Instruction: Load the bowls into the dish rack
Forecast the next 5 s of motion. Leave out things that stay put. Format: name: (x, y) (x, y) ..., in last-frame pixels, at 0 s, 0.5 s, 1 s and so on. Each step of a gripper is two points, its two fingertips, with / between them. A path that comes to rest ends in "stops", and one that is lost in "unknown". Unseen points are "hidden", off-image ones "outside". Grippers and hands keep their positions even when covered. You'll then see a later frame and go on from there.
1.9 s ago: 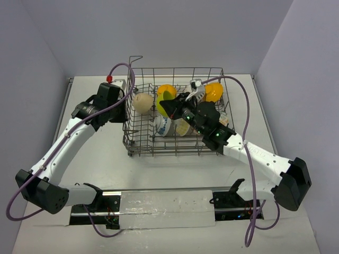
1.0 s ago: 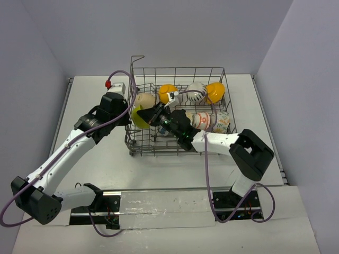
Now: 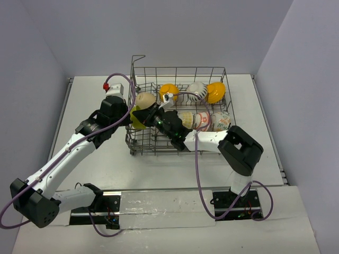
lime green bowl: (139, 117) (140, 118) (141, 119) (143, 120) (145, 122) (142, 125) (143, 128) (146, 130) (148, 130) (150, 131) (151, 131)
gray wire dish rack: (181, 111) (181, 112) (182, 112) (182, 113) (183, 113) (183, 113) (184, 115) (187, 117) stops
beige bowl: (146, 102) (146, 102) (147, 102) (148, 102) (149, 103) (149, 103) (150, 104) (153, 105) stops
orange bowl: (169, 93) (170, 94) (171, 94) (172, 95) (172, 95) (173, 95) (174, 96) (177, 98) (179, 100) stops
white bowl with dark stripes: (197, 92) (198, 92) (199, 93) (200, 94) (201, 95) (201, 95) (203, 97) (206, 99) (208, 101) stops
orange bowl: (216, 93) (217, 94) (218, 95) (219, 96) (220, 97) (220, 97) (222, 99) (225, 102) (227, 104) stops
yellow patterned bowl: (185, 122) (186, 123) (187, 124) (187, 124) (187, 125) (187, 125) (188, 127) (191, 129) stops
red and white patterned bowl: (202, 122) (203, 123) (204, 124) (204, 126) (204, 126) (204, 126) (206, 128) (208, 131) (210, 133) stops
leaf and flower patterned bowl: (221, 122) (222, 123) (223, 124) (224, 126) (224, 127) (224, 127) (225, 129) (227, 132) (229, 135) stops
robot's left gripper: (130, 115)/(130, 115) (130, 115)/(130, 115) (130, 115)/(130, 115) (131, 115)/(131, 115) (131, 115)/(131, 115) (131, 115)/(131, 115) (132, 116)/(132, 116) (135, 117)/(136, 117) stops
robot's right gripper: (133, 112)/(134, 113) (134, 114)/(135, 114) (137, 113)/(138, 113) (141, 115)/(142, 115) (142, 117)/(142, 117) (139, 119)/(139, 119) (140, 122)/(140, 123) (145, 125)/(145, 125) (148, 127)/(150, 128) (150, 129)/(153, 130) (154, 130)/(157, 132)

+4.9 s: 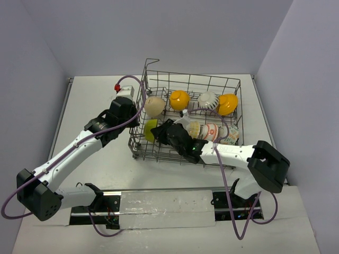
lime green bowl: (151, 131) (151, 131) (150, 132) (150, 132) (151, 130) (149, 128) (146, 127) (144, 126) (141, 124) (139, 123) (138, 123)
gray wire dish rack: (189, 118) (189, 118) (189, 118) (189, 118) (189, 114) (186, 110) (182, 109) (179, 107) (176, 105) (173, 104) (173, 104)
beige bowl: (155, 106) (155, 106) (155, 106) (155, 106) (155, 103) (150, 102) (146, 101) (144, 100) (141, 99) stops
orange bowl: (179, 100) (179, 100) (179, 100) (179, 99) (178, 96) (173, 93) (169, 92) (166, 90) (163, 89) stops
white bowl with dark stripes: (208, 101) (208, 101) (209, 101) (209, 100) (207, 96) (202, 91) (197, 90) (194, 88) (191, 85) stops
orange bowl: (227, 104) (227, 104) (228, 104) (228, 103) (226, 98) (220, 92) (216, 90) (212, 88) (208, 85) stops
blue floral bowl: hidden hidden hidden (172, 130) (172, 126) (170, 123) (167, 122) (165, 120) (162, 118) (160, 117) (159, 117)
yellow patterned bowl: (192, 131) (192, 132) (193, 132) (193, 132) (193, 128) (190, 123) (187, 121) (184, 119) (182, 117) (179, 115) (179, 116)
red and white patterned bowl: (209, 133) (209, 134) (210, 134) (210, 133) (210, 128) (208, 122) (204, 121) (201, 118) (198, 115) (196, 114) (195, 115)
leaf and flower patterned bowl: (229, 135) (229, 135) (228, 136) (228, 135) (229, 129) (226, 121) (222, 119) (219, 117) (216, 114) (214, 112) (213, 114)
robot's left gripper: (136, 118)/(137, 118) (137, 117)/(137, 117) (137, 118)/(137, 118) (137, 117)/(138, 117) (138, 115)/(138, 115) (135, 114)/(135, 114) (130, 113)/(130, 113) (126, 111)/(127, 111) (126, 109)/(126, 109) stops
robot's right gripper: (153, 130)/(156, 132) (162, 131)/(165, 133) (163, 131)/(166, 133) (168, 133)/(174, 134) (200, 127)/(208, 128) (206, 132)/(217, 133) (208, 131)/(221, 133) stops

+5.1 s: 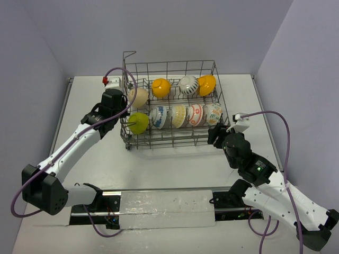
lime green bowl: (138, 123) (138, 122) (138, 122) (138, 122) (138, 123) (137, 123) (137, 123) (135, 121) (135, 121) (133, 121) (129, 121)
gray wire dish rack: (173, 104) (173, 104) (173, 104) (173, 104) (173, 104) (172, 105) (172, 105) (171, 104) (171, 104) (168, 104) (165, 105)
beige bowl: (139, 97) (139, 97) (139, 97) (139, 97) (139, 97) (138, 97) (138, 97) (136, 96) (136, 96) (134, 96) (132, 96)
blue floral bowl: (159, 117) (159, 117) (159, 116) (159, 116) (159, 117) (158, 117) (158, 117) (156, 117) (156, 116) (154, 117) (151, 118)
yellow patterned bowl: (179, 116) (179, 116) (179, 116) (179, 116) (178, 116) (177, 116) (177, 116) (175, 116) (175, 116) (173, 116) (170, 117)
red and white patterned bowl: (195, 115) (195, 115) (195, 115) (195, 115) (195, 115) (194, 115) (194, 115) (192, 115) (192, 115) (190, 116) (187, 117)
leaf and flower patterned bowl: (213, 114) (213, 114) (213, 114) (213, 114) (213, 114) (212, 114) (212, 114) (210, 115) (210, 115) (208, 116) (205, 117)
robot's left gripper: (124, 109)/(124, 108) (124, 108)/(124, 108) (123, 107)/(126, 107) (123, 108)/(126, 107) (122, 108)/(127, 108) (121, 109)/(129, 108) (121, 109)/(130, 108) (121, 107)/(129, 106) (121, 106)/(130, 106) (119, 106)/(127, 106) (114, 108)/(123, 107)

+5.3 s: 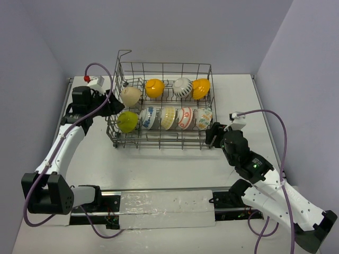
robot's left gripper: (115, 108)/(124, 106) (114, 107)/(121, 105) (111, 107)/(118, 104) (102, 109)/(110, 105) (99, 104)/(107, 100) (109, 95)/(120, 93) (110, 110)/(122, 110) (118, 116)/(132, 117) (117, 115)/(131, 117) (123, 116)/(138, 120) (140, 130)/(157, 141)
robot's right gripper: (207, 130)/(220, 131) (206, 130)/(220, 131) (205, 130)/(219, 132) (204, 131)/(219, 132) (204, 131)/(219, 132) (204, 131)/(219, 132) (201, 125)/(217, 124) (195, 123)/(212, 121) stops

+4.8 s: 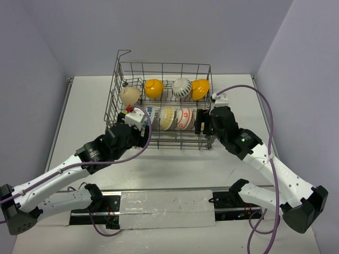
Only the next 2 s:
robot's left gripper: (134, 124)/(151, 132) (145, 136)/(162, 147) (162, 144)/(174, 160) (147, 127)/(155, 134) (130, 116)/(143, 116)

